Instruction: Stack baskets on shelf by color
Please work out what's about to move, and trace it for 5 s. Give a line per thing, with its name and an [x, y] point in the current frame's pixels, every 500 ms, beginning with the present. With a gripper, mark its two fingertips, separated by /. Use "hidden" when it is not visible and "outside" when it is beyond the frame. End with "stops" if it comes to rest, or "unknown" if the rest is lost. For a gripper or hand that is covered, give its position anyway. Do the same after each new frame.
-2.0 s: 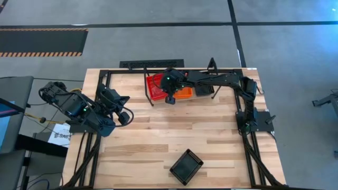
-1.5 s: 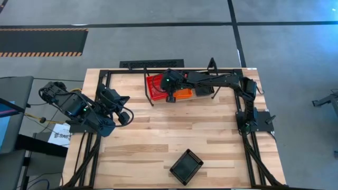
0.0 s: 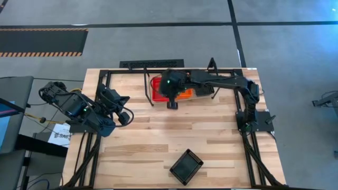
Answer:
robot's left gripper: [129, 97]/[129, 97] [130, 101]/[130, 101] [130, 101]/[130, 101] [130, 101]/[130, 101] [130, 101]/[130, 101] [130, 101]/[130, 101] [131, 102]/[131, 102] [131, 106]/[131, 106] [132, 107]/[132, 107] [132, 111]/[132, 111] [133, 112]/[133, 112]
robot's right gripper: [162, 98]/[162, 98] [163, 117]/[163, 117] [162, 111]/[162, 111] [163, 105]/[163, 105] [164, 106]/[164, 106] [164, 103]/[164, 103] [177, 98]/[177, 98] [192, 116]/[192, 116] [189, 136]/[189, 136] [194, 150]/[196, 145] [197, 156]/[201, 149]

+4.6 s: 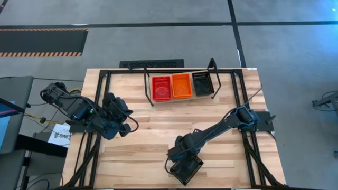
black plastic basket: [186, 167] [187, 168] [187, 169] [185, 148] [182, 95] [190, 80] [198, 76] [202, 76] [203, 79] [204, 84] [205, 88]
robot's left gripper: [132, 112]/[132, 112] [133, 112]/[133, 112] [133, 111]/[133, 111] [133, 111]/[133, 111] [133, 111]/[133, 111] [133, 107]/[133, 107] stops
robot's right gripper: [194, 151]/[196, 145] [198, 156]/[202, 149] [191, 160]/[194, 154] [192, 137]/[192, 136] [189, 78]/[189, 78] [196, 69]/[196, 69] [200, 65]/[200, 65] [201, 65]/[201, 65] [201, 65]/[201, 65] [205, 74]/[205, 74] [203, 77]/[203, 77]

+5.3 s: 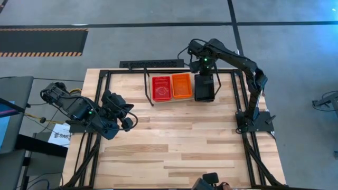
robot's right gripper: [202, 77]/[201, 76] [201, 74]/[201, 72] [200, 88]/[200, 88] [206, 110]/[206, 110] [205, 106]/[205, 106] [205, 99]/[205, 99] [197, 94]/[197, 94] [209, 83]/[209, 83] [230, 77]/[230, 77] [220, 74]/[220, 74] [222, 75]/[222, 75]

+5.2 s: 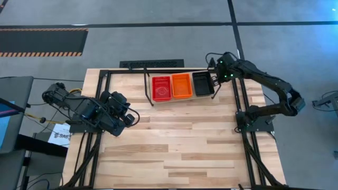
red plastic basket: [162, 88] [153, 89] [147, 89] stops
black plastic basket: [203, 83] [195, 84] [190, 86] stops
black plastic basket: [203, 84] [195, 85] [190, 87] stops
orange plastic basket: [182, 86] [173, 87] [168, 87] stops
wooden shelf with black metal frame: [182, 85] [173, 85] stops
robot's left gripper: [130, 104]/[130, 104] [130, 104]/[130, 104] [130, 104]/[130, 104] [130, 92]/[130, 92] [121, 89]/[121, 89] [128, 81]/[128, 81] [122, 79]/[122, 79] [126, 82]/[126, 82] [133, 79]/[133, 79] [135, 79]/[135, 79] [128, 83]/[128, 83]
robot's right gripper: [218, 78]/[218, 78] [207, 80]/[207, 80] [202, 83]/[202, 83] [216, 74]/[216, 74] [221, 75]/[221, 75] [220, 76]/[220, 76] [218, 78]/[218, 78] [218, 78]/[218, 78] [218, 78]/[218, 78] [218, 78]/[218, 78] [221, 81]/[221, 81]

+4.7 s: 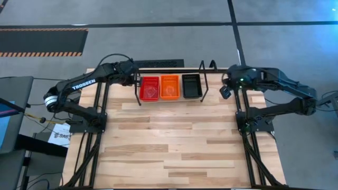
robot's left gripper: [132, 81]/[132, 81] [128, 82]/[128, 82] [124, 85]/[124, 85] [133, 109]/[133, 109] [129, 107]/[129, 107] [129, 108]/[129, 108] [130, 103]/[130, 103] [134, 110]/[134, 110] [138, 101]/[138, 101] [136, 93]/[136, 93] [140, 106]/[140, 106]
robot's right gripper: [221, 81]/[221, 81] [220, 81]/[220, 81] [219, 75]/[219, 75] [234, 85]/[234, 85] [238, 94]/[238, 94] [236, 95]/[236, 95] [237, 94]/[237, 94] [237, 95]/[237, 95] [237, 95]/[237, 95] [236, 96]/[236, 96] [231, 100]/[231, 100]

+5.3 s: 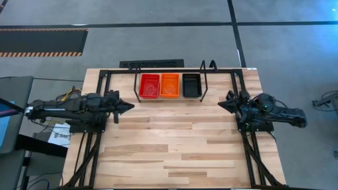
robot's left gripper: [136, 106]/[136, 106] [131, 110]/[131, 110] [132, 113]/[132, 113] [132, 114]/[132, 114] [132, 117]/[132, 117] stops
robot's right gripper: [219, 104]/[219, 104] [218, 103]/[218, 103] [216, 101]/[216, 101] [215, 102]/[215, 101] [214, 108]/[214, 107] [214, 112]/[214, 111] [216, 112]/[216, 111] [215, 114]/[215, 113] [214, 116]/[214, 115] stops

